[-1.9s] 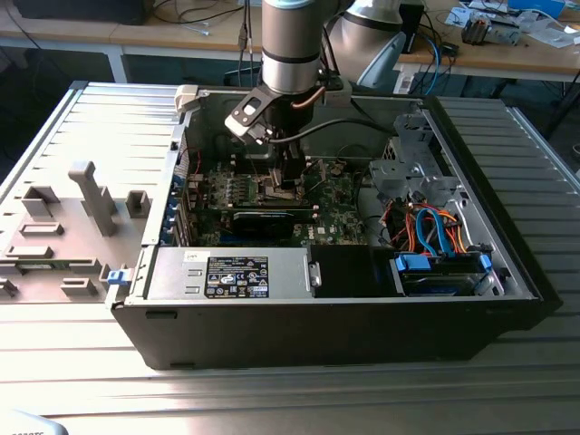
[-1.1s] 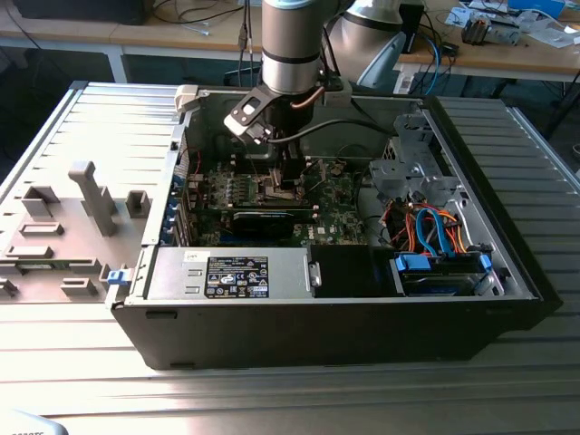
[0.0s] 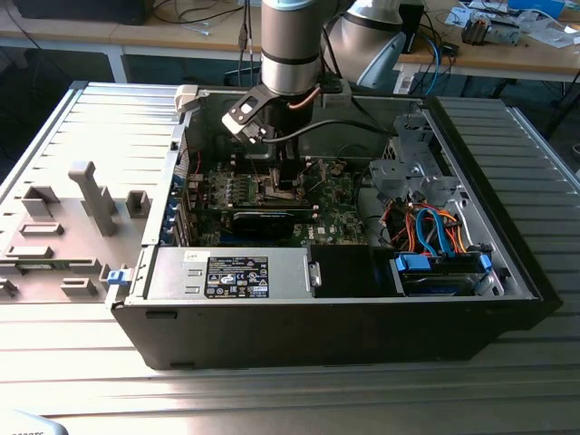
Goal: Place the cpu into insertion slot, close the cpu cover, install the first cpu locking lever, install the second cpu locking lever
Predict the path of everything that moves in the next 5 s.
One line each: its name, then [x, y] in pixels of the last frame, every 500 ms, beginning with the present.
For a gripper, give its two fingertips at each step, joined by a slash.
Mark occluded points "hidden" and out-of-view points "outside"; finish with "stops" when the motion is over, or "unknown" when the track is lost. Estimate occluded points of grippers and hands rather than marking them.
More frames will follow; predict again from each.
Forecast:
gripper: [286, 188]/[283, 171] [284, 188]/[282, 171] [283, 189]/[281, 171] [282, 189]/[281, 172] [280, 192]/[280, 175] [280, 195]/[279, 178] stops

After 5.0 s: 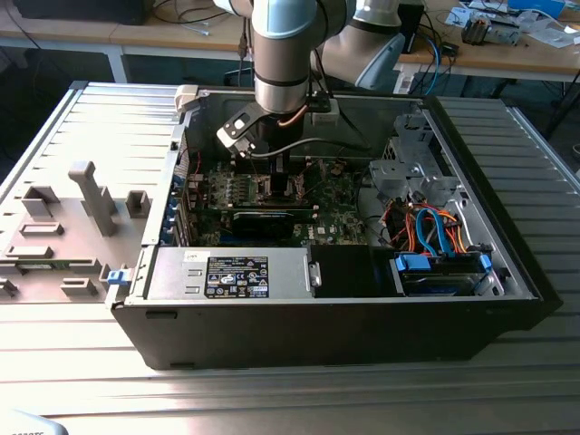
gripper: [278, 197]/[278, 181] [278, 197]/[278, 180] [278, 199]/[278, 177] [279, 199]/[279, 177] [280, 198]/[279, 177] [280, 197]/[279, 176] [280, 196]/[279, 175] [281, 191]/[280, 170] [281, 188]/[280, 175] [281, 184]/[281, 178] [281, 177]/[281, 177]

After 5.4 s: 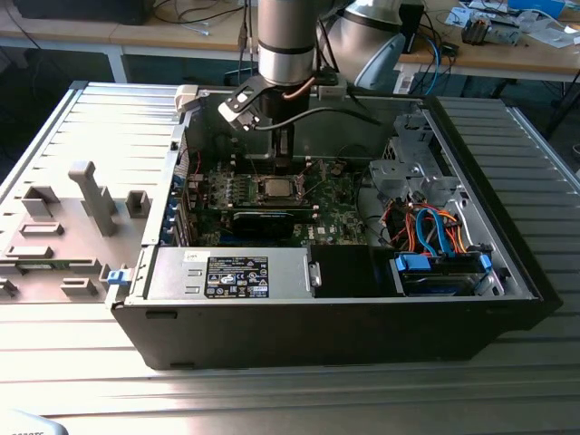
gripper: [281, 175]/[281, 175] [282, 172]/[282, 171] [282, 168]/[282, 168] [282, 165]/[282, 165] [282, 163]/[282, 162] [282, 159]/[282, 158] [283, 156]/[283, 156] stops

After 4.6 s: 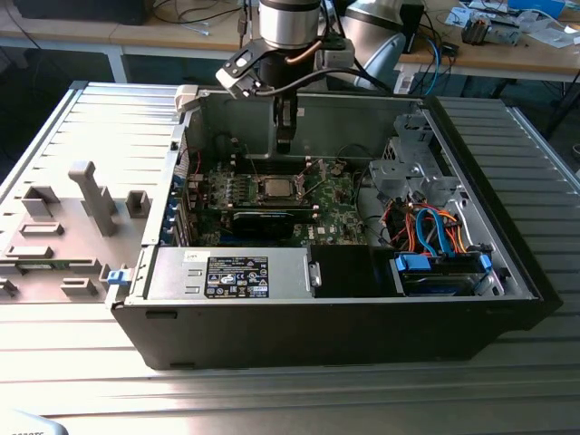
gripper: [283, 153]/[283, 152] [288, 155]/[288, 154] [297, 155]/[297, 155] [307, 155]/[307, 155] [314, 156]/[314, 155] [323, 156]/[323, 156] [332, 158]/[331, 158] [334, 163]/[334, 163] [339, 167]/[339, 167] [339, 169]/[339, 169] [338, 173]/[338, 173]

